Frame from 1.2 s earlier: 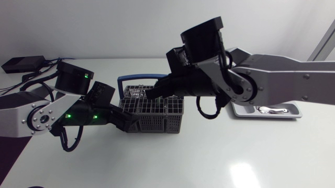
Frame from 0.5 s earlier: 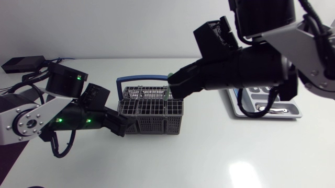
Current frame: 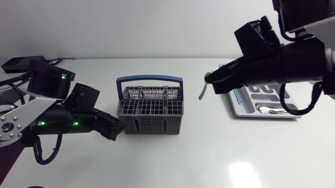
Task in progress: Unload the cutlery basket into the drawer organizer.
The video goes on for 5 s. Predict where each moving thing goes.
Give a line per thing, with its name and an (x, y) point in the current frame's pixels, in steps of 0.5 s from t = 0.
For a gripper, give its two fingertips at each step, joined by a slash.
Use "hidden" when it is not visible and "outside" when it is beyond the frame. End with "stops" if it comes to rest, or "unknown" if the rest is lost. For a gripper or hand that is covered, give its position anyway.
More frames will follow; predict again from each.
light green spoon: (206, 85) hidden hidden hidden hidden hidden (272, 110) stops
robot's left gripper: (111, 120)/(130, 130) (89, 113)/(110, 122) (72, 119)/(95, 127) (61, 121)/(87, 127) (52, 118)/(79, 122) (45, 117)/(74, 119) stops
robot's right gripper: (204, 80)/(204, 80) (244, 95)/(244, 95) (267, 101)/(267, 101) (278, 105)/(278, 105) (274, 108)/(274, 108) (266, 111)/(279, 105) (265, 89)/(291, 83) (264, 80)/(295, 77) (273, 91)/(307, 90) (270, 105)/(302, 105) (264, 115)/(294, 115)

